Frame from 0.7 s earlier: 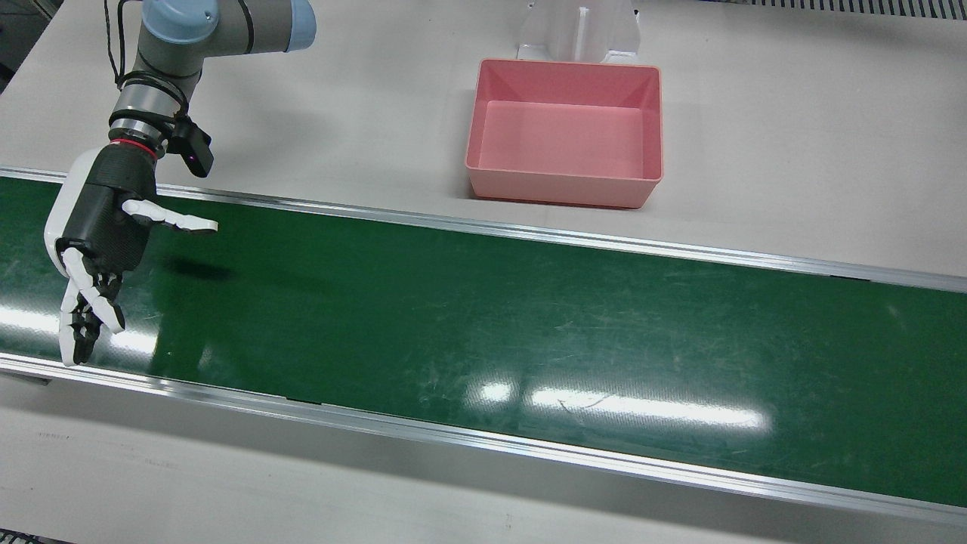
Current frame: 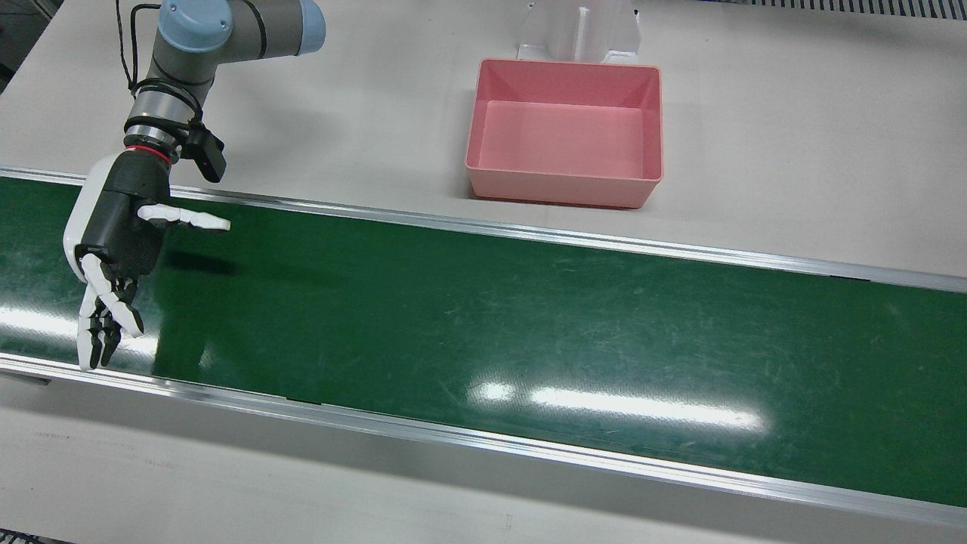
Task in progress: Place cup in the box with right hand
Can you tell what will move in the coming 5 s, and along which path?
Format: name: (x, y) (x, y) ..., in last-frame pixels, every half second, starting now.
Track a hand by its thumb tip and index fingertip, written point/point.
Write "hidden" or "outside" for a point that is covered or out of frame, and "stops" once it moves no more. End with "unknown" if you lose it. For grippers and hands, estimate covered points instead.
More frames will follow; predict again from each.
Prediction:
light blue plastic cup: hidden hidden (965, 403) (922, 395) (840, 378) (758, 362) (668, 349) (578, 336) (492, 324) (407, 312) (322, 300)
white and black five-fingered robot hand: (228, 225)/(139, 334) (233, 232)/(145, 339) (238, 240)/(151, 344) (241, 242)/(155, 346) (241, 240)/(157, 346) (242, 238)/(159, 346) (240, 245)/(158, 349) (240, 250)/(158, 352) (252, 245)/(174, 349) (264, 240)/(190, 347) (273, 236)/(201, 345)

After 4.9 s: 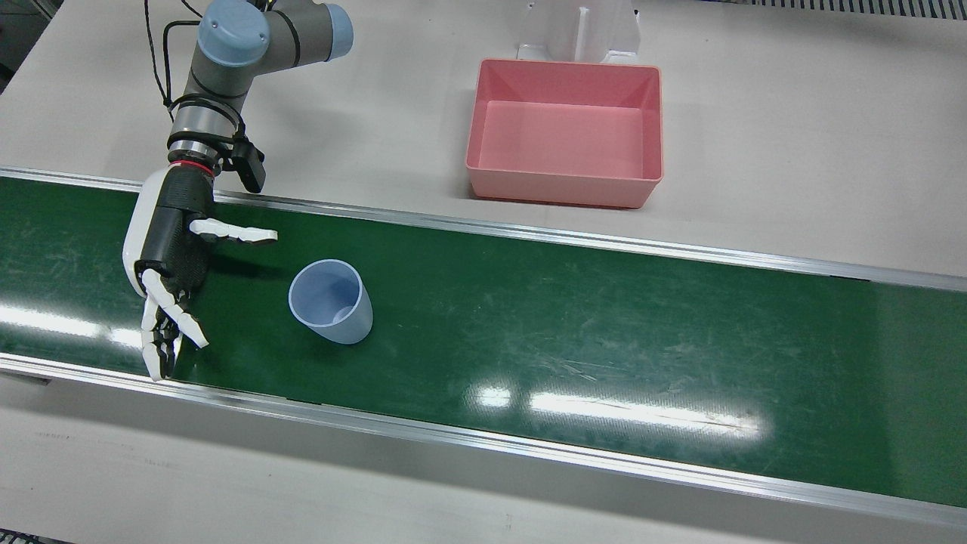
light blue plastic cup: (331, 301) (252, 291) (179, 279) (125, 259) (162, 191) (283, 119) (452, 55) (509, 80) (541, 125) (564, 154) (569, 154)
white and black five-fingered robot hand: (275, 236)/(204, 345) (258, 237)/(182, 345) (231, 240)/(157, 335) (179, 251)/(124, 298) (219, 186)/(181, 205) (333, 110)/(309, 122) (487, 44)/(475, 61) (528, 22)/(543, 54) (544, 9)/(589, 59) (509, 6)/(559, 81) (379, 20)/(385, 137)

